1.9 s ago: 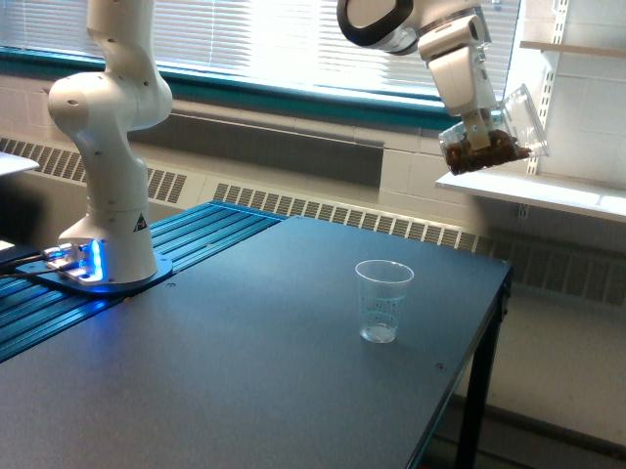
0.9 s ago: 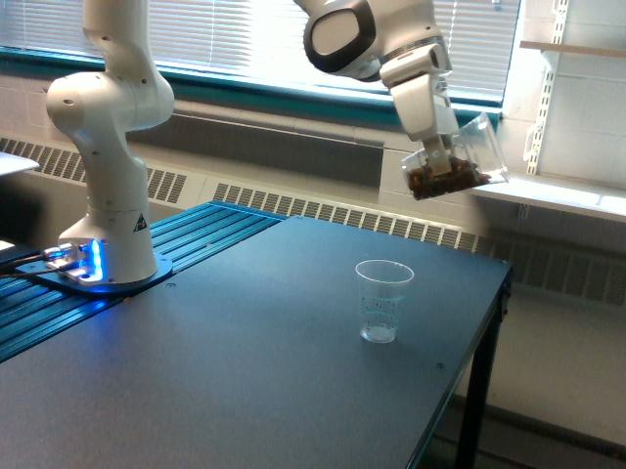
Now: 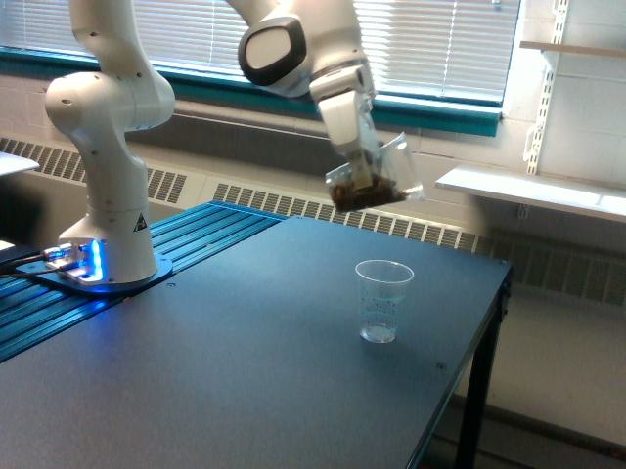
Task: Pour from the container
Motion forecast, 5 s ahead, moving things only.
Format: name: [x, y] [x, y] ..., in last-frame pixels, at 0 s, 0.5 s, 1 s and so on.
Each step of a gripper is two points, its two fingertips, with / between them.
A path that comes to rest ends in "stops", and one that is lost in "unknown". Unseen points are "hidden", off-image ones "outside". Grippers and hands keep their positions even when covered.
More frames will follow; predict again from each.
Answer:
clear plastic cup: [375, 177] [337, 197] [301, 225] [329, 220] [356, 212] [353, 214] [326, 228] [325, 227] [334, 217] [337, 209] [338, 207]
pile of almonds: [365, 195] [329, 215] [291, 238] [319, 233] [348, 226] [347, 229] [322, 242] [320, 241] [329, 231] [332, 223] [332, 220]
gripper: [374, 182]/[375, 182] [338, 203]/[338, 203] [300, 229]/[300, 229] [328, 220]/[329, 220] [351, 221]/[352, 220] [360, 211]/[361, 211] [321, 234]/[321, 234] [322, 230]/[323, 230] [332, 221]/[333, 221] [336, 212]/[336, 213] [337, 209]/[337, 209]

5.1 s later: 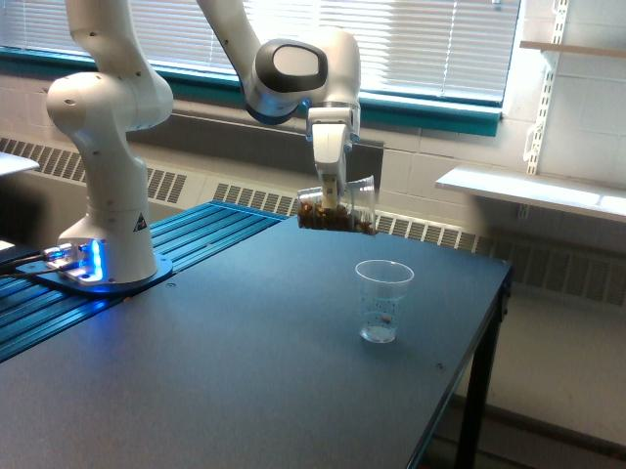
clear plastic cup: [338, 206] [336, 208] [334, 214] [345, 206] [354, 198] [354, 199] [351, 200] [351, 199] [352, 197] stops
pile of almonds: [332, 220] [331, 221] [328, 225] [339, 218] [352, 214] [352, 216] [357, 241] [372, 293] [382, 323] stops
gripper: [336, 209]/[337, 209] [334, 209]/[334, 210] [331, 215]/[332, 216] [337, 210]/[337, 211] [354, 196]/[353, 197] [350, 198]/[350, 199] [345, 200]/[344, 201] [348, 195]/[348, 196] [347, 195]/[347, 197] [347, 193]/[346, 194] [351, 191]/[350, 193]

